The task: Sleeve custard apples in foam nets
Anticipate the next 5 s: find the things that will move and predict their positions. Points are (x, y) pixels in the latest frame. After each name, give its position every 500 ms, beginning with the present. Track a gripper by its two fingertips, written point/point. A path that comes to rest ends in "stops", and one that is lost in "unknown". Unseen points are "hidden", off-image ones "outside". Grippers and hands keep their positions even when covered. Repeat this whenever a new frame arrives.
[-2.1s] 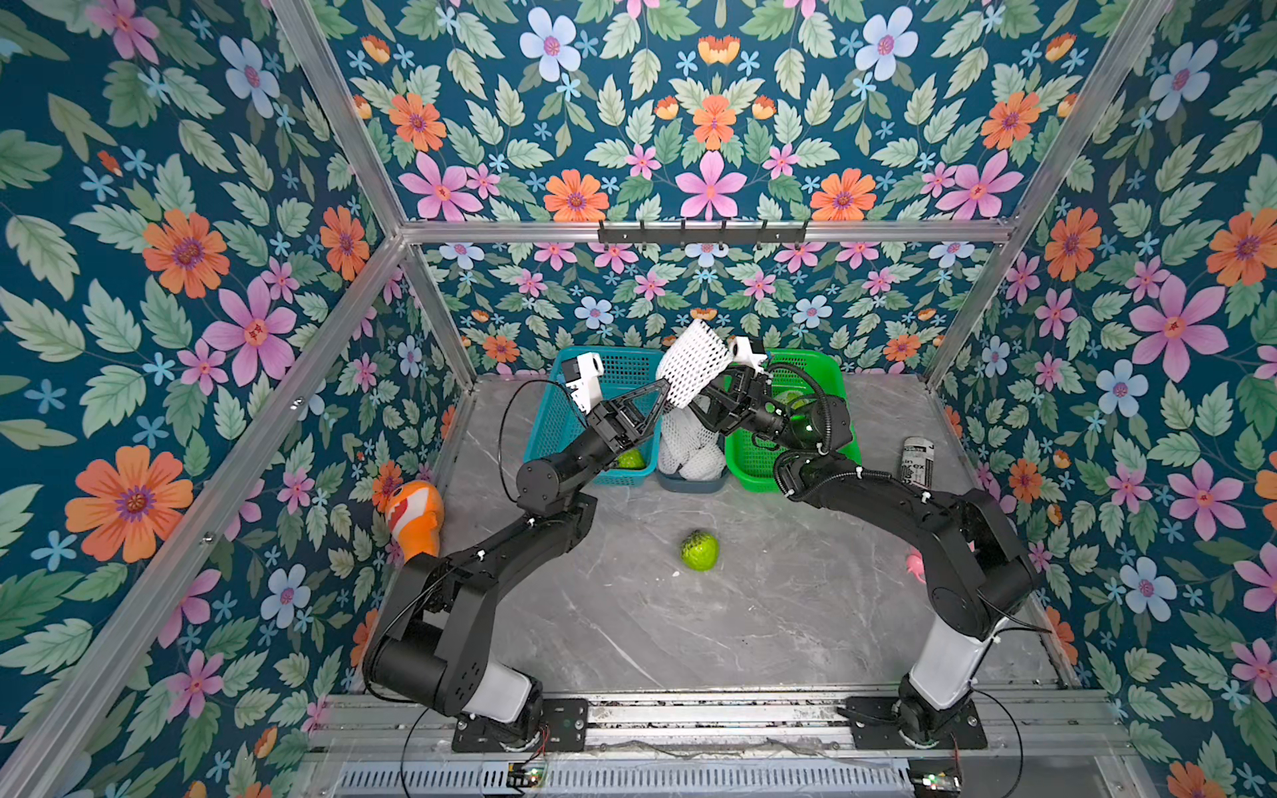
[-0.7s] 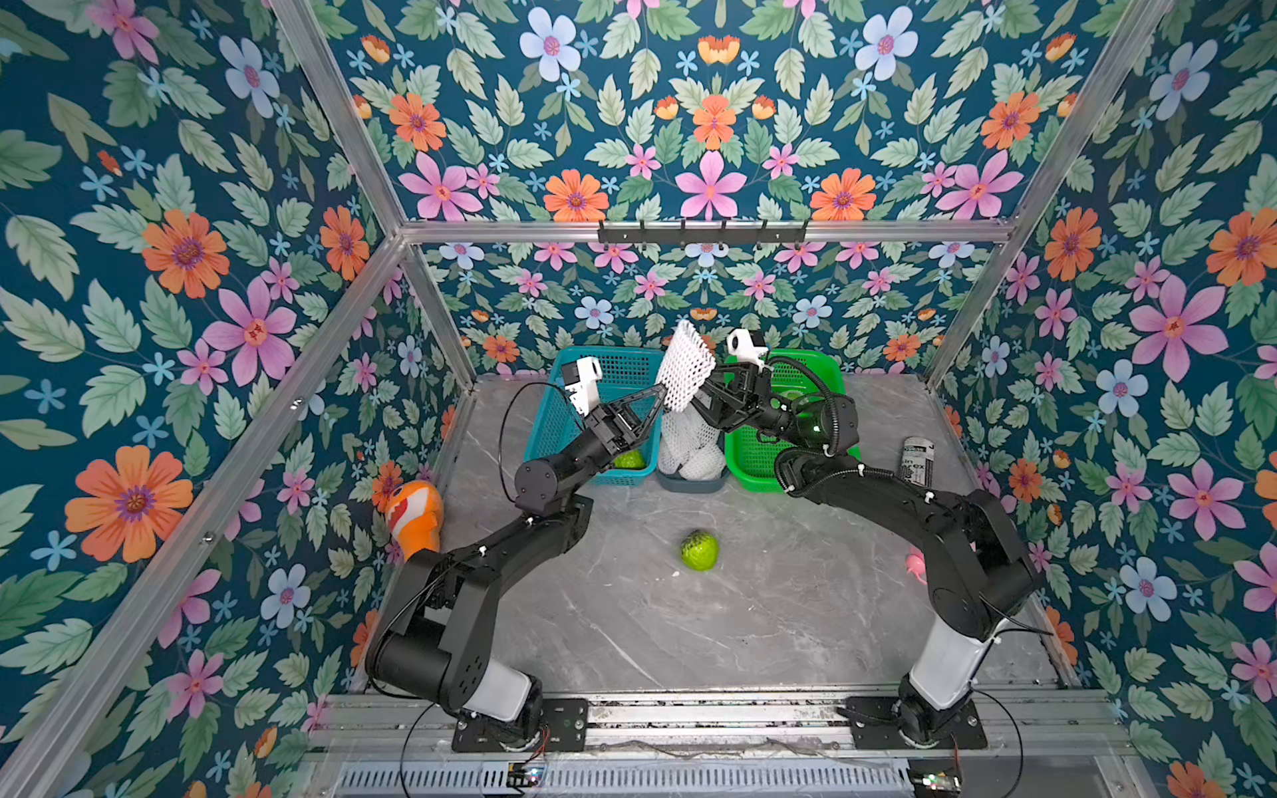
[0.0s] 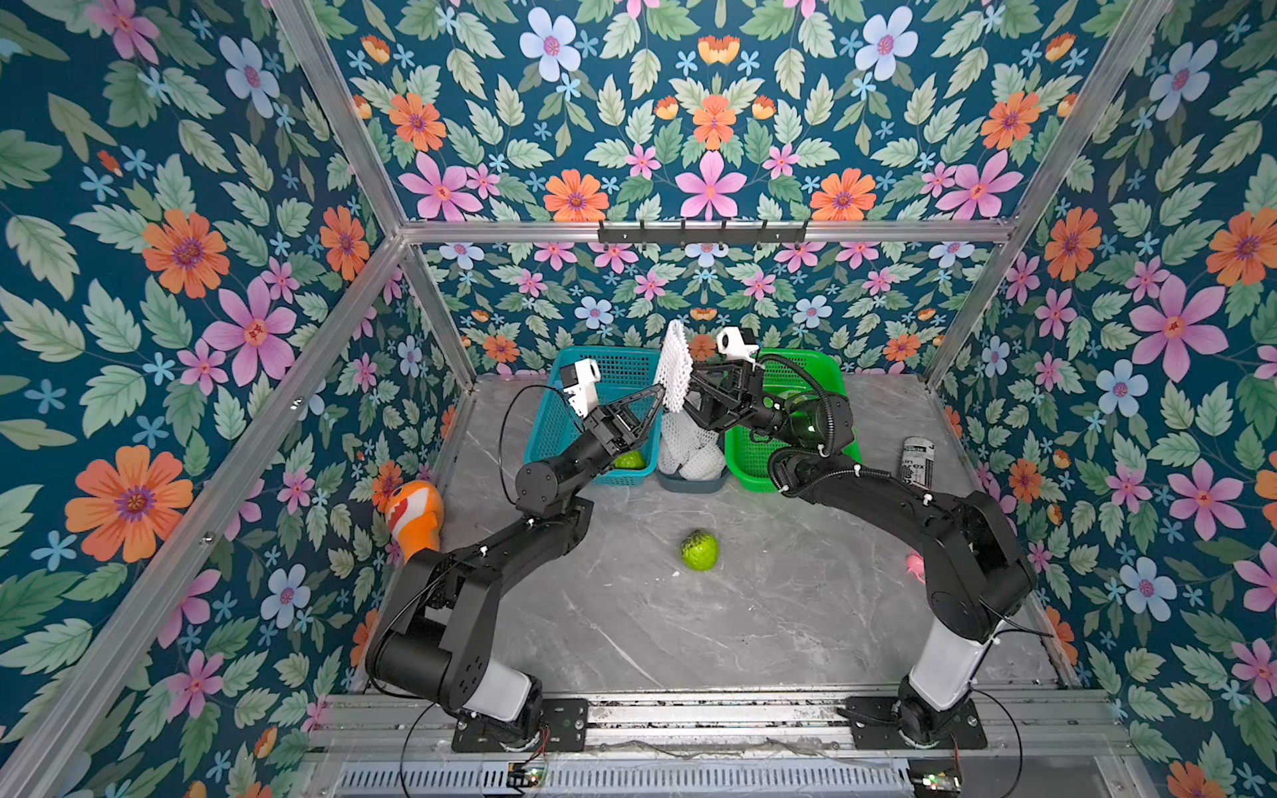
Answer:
white foam net: (674, 367) (663, 371) (681, 398) (690, 417) (692, 433) (694, 457) (700, 479) (698, 497) (697, 510) (696, 518) (696, 528)
left gripper: (660, 385)/(664, 393) (654, 393)/(660, 403) (664, 415)/(669, 421) (670, 429)/(672, 435) (672, 443)/(674, 451) (674, 465)/(676, 471) (680, 485)/(682, 491) (680, 507)/(682, 511) (679, 520)/(681, 524) (680, 526)/(682, 531) (680, 535)/(682, 541)
right gripper: (690, 373)/(684, 405) (680, 377)/(684, 393) (697, 399)/(698, 408) (708, 419)/(708, 427) (706, 429)/(706, 435) (708, 455)/(708, 461) (714, 483)/(714, 489) (714, 497)/(714, 503) (711, 510)/(711, 516) (709, 516)/(709, 522) (708, 523)/(708, 529)

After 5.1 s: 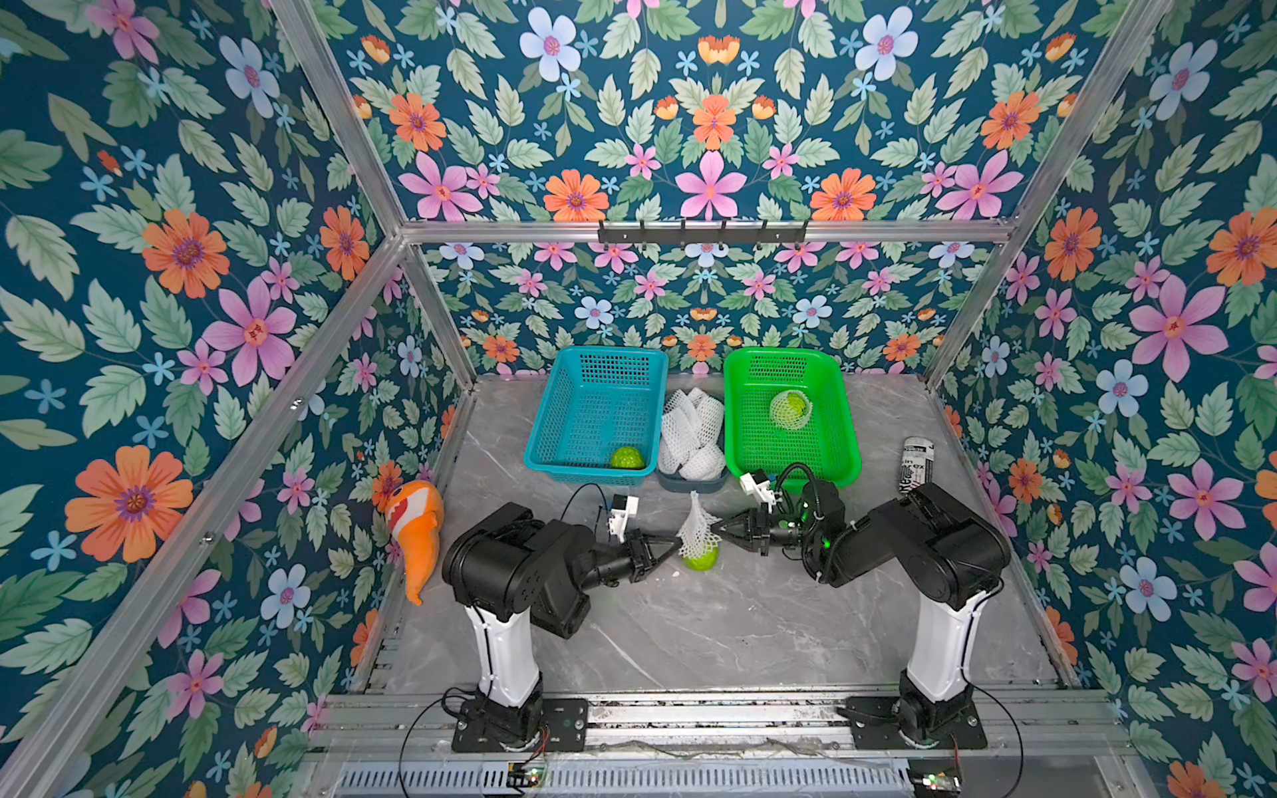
white foam net: (696, 531) (698, 541) (702, 549) (698, 556) (694, 564) (691, 564) (688, 560) (686, 554) stops
left gripper: (680, 537)/(682, 543) (680, 549)/(682, 555) (682, 555)/(684, 561) (680, 565)/(681, 571) (677, 575)/(678, 581) (675, 576)/(675, 582) (672, 573)/(672, 579) (670, 568)/(670, 574) (669, 558)/(669, 564) stops
right gripper: (708, 525)/(708, 531) (712, 537)/(712, 543) (718, 551)/(718, 557) (716, 554)/(716, 560) (713, 557)/(713, 563) (710, 554)/(710, 560) (707, 546)/(707, 552) (704, 539)/(704, 545) stops

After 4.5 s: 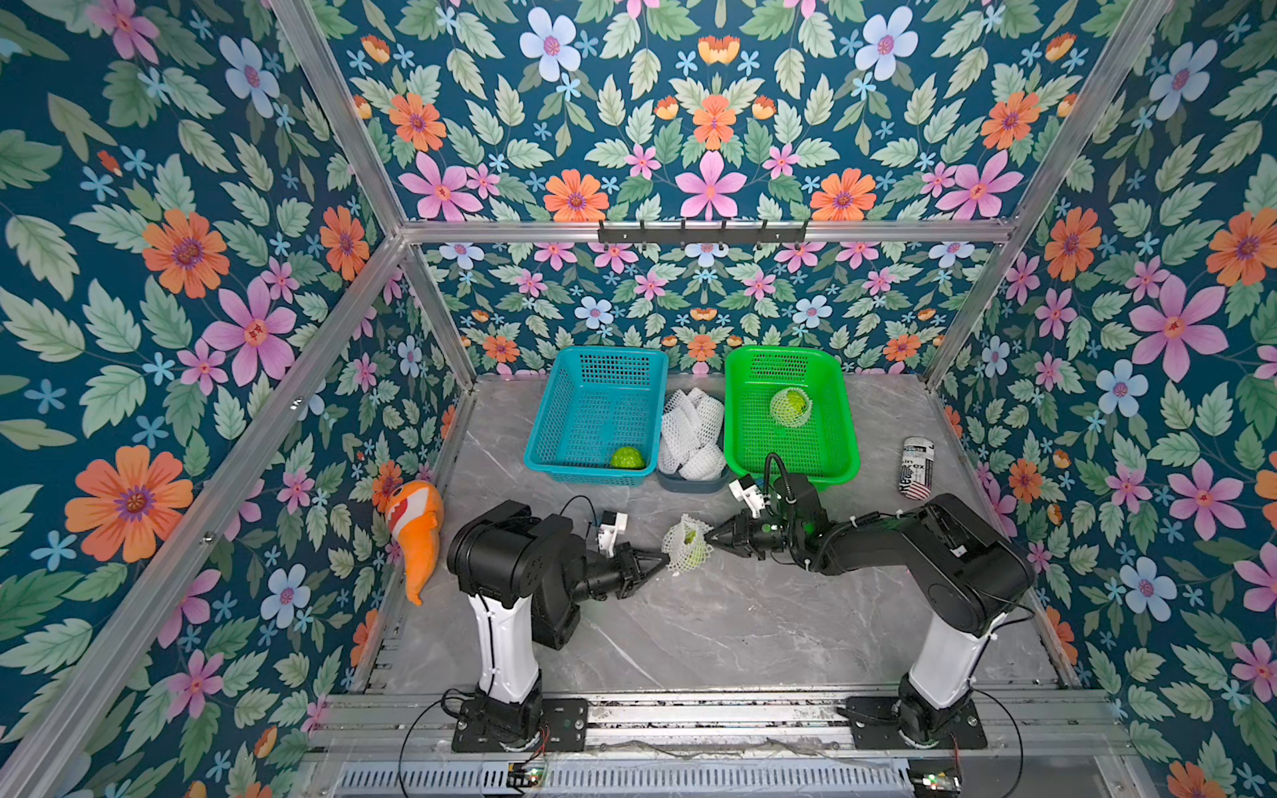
left gripper: (670, 555)/(670, 561) (672, 555)/(672, 561) (669, 540)/(669, 546) (668, 529)/(668, 535) (668, 532)/(668, 538) (670, 532)/(670, 538) (672, 531)/(672, 537) (666, 531)/(666, 537) (664, 518)/(664, 525) (687, 520)/(684, 533) (704, 532)/(694, 551)

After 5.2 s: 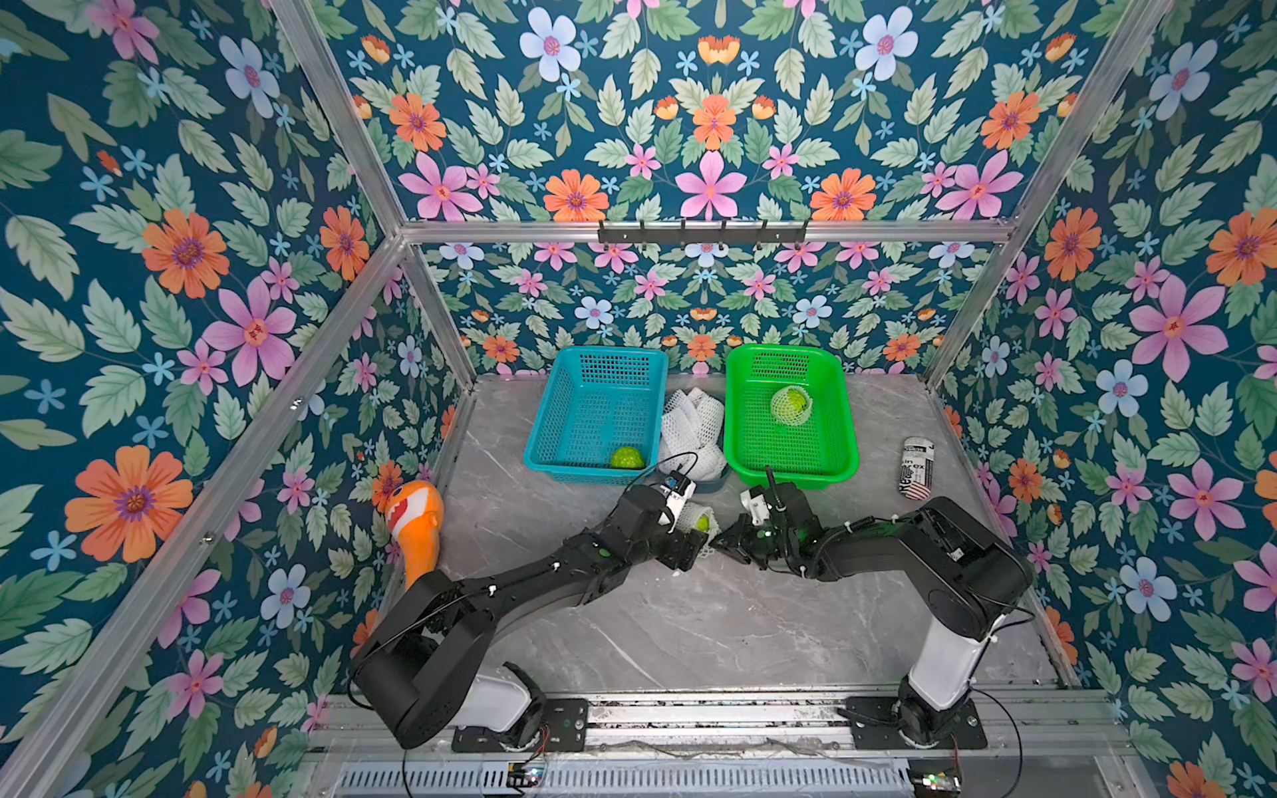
right gripper: (710, 539)/(710, 545) (710, 539)/(710, 545) (709, 540)/(709, 546) (709, 542)/(709, 548) (717, 535)/(717, 541) (725, 522)/(725, 528) (718, 505)/(718, 511) stops

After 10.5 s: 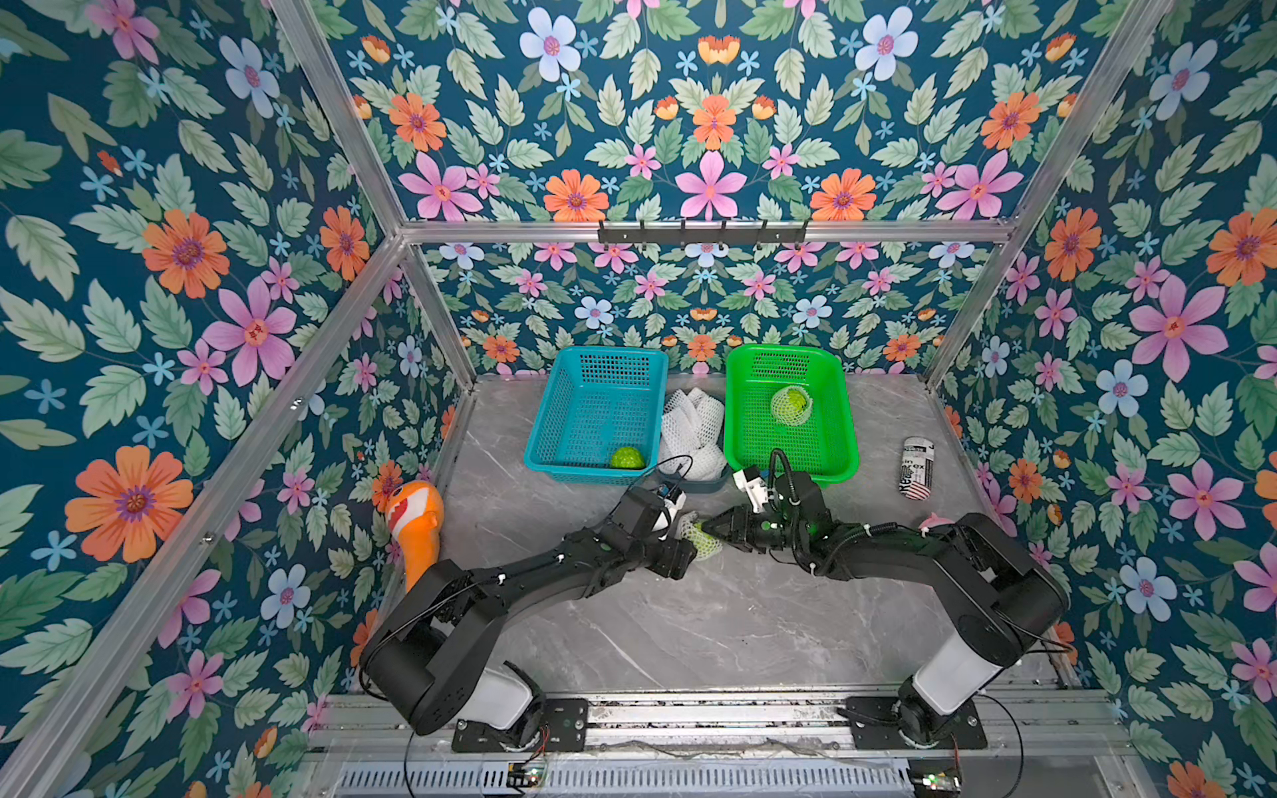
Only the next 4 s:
left gripper: (696, 543)/(684, 567) (692, 548)/(680, 572) (686, 541)/(675, 565) (684, 521)/(676, 543) (689, 513)/(682, 533) (682, 514)/(676, 538) (684, 512)/(678, 535) (690, 514)/(683, 534) (694, 517)/(686, 535)
right gripper: (700, 523)/(700, 529) (697, 529)/(697, 535) stops

